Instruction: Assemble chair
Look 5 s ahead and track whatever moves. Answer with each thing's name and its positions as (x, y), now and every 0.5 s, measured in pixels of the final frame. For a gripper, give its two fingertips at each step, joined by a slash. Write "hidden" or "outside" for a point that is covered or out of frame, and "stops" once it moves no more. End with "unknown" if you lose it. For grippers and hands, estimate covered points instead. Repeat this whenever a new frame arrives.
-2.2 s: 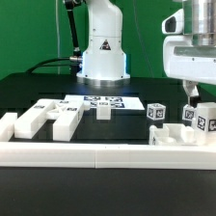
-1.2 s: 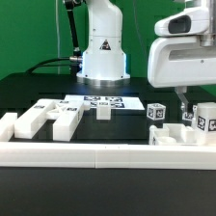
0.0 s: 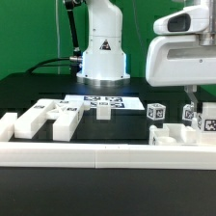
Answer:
white chair leg: (209, 124) (208, 124) (207, 125) (207, 125) (207, 125) (207, 125) (207, 125) (207, 125) (202, 125) (197, 125) (195, 125)
white chair seat: (182, 138) (182, 138) (182, 138) (182, 138) (182, 138) (182, 138) (182, 138) (181, 138) (178, 138) (174, 137) (172, 137)
gripper: (202, 112)/outside (200, 111)/outside (203, 110)/outside (199, 109)/outside (195, 109)/outside (193, 111)/outside (194, 112)/outside (201, 112)/outside (201, 111)/outside (192, 111)/(211, 112) (182, 107)/outside

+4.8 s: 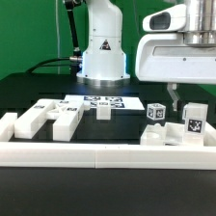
gripper: (187, 110)/(211, 112) (181, 97)/outside (172, 91)/(213, 93) (164, 92)/(204, 93) (123, 93)/(159, 93) (117, 93)/(152, 93) (91, 96)/(124, 97) (93, 96)/(126, 96) (95, 96)/(126, 96) (89, 97)/(119, 97) (89, 102)/(119, 102)

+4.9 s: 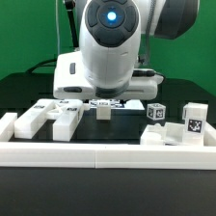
white chair leg: (104, 110) (104, 110) (104, 110) (105, 110) (106, 110) (113, 91) (112, 96) (114, 96) (115, 97) (135, 93) (151, 91)
gripper: (89, 101)/(119, 101) (91, 107)/(121, 107) (91, 110)/(120, 110) (96, 112)/(115, 112) (99, 111)/(112, 111) (105, 95)/(119, 95) (105, 95)/(120, 94) (112, 80)/(129, 80) (109, 84)/(125, 84) (132, 75)/(149, 76) (145, 75)/(162, 75)

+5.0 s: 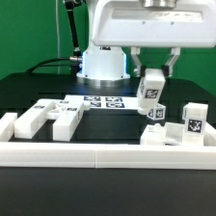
white chair leg: (195, 125) (195, 125) (195, 125) (195, 125) (195, 125) (195, 125) (196, 125) (198, 125) (200, 125) (204, 125) (205, 125)
white chair seat: (172, 137) (172, 137) (172, 137) (172, 137) (172, 137) (172, 137) (173, 137) (174, 138) (176, 138) (179, 138) (180, 138)
white chair leg: (151, 91) (161, 92) (160, 97) (160, 99) (160, 103) (159, 107) (159, 111) (159, 114) (160, 117) (161, 119) (162, 119)
gripper: (145, 75)/(162, 75) (154, 74)/(172, 74) (152, 78)/(170, 78) (148, 81)/(167, 80) (149, 81)/(167, 82) (149, 86)/(168, 87) (152, 91)/(170, 91) (152, 96)/(169, 97) (154, 98)/(171, 99) (158, 101)/(175, 102) (145, 93)/(184, 95)

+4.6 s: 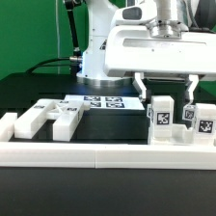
white chair leg: (162, 119) (162, 119) (162, 119) (162, 119) (162, 119) (162, 119) (163, 119) (165, 119) (166, 119) stops
gripper: (154, 101)/(179, 102) (144, 92)/(184, 93) (142, 87)/(183, 88) (144, 95)/(185, 94) (142, 99)/(182, 97) (142, 106)/(182, 103) (154, 105)/(172, 104) (154, 105)/(173, 105) (159, 104)/(174, 107) (164, 104)/(173, 107) (163, 103)/(176, 108)

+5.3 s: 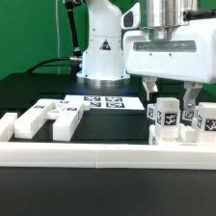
gripper: (157, 103)/(184, 109) (152, 104)/(190, 108) (150, 106)/(192, 106) (155, 107)/(185, 106) (160, 107)/(179, 106) (160, 107)/(177, 108) (163, 106)/(175, 109) (156, 105)/(181, 110) (150, 107)/(188, 109) (146, 108)/(188, 108) (147, 109)/(181, 107)

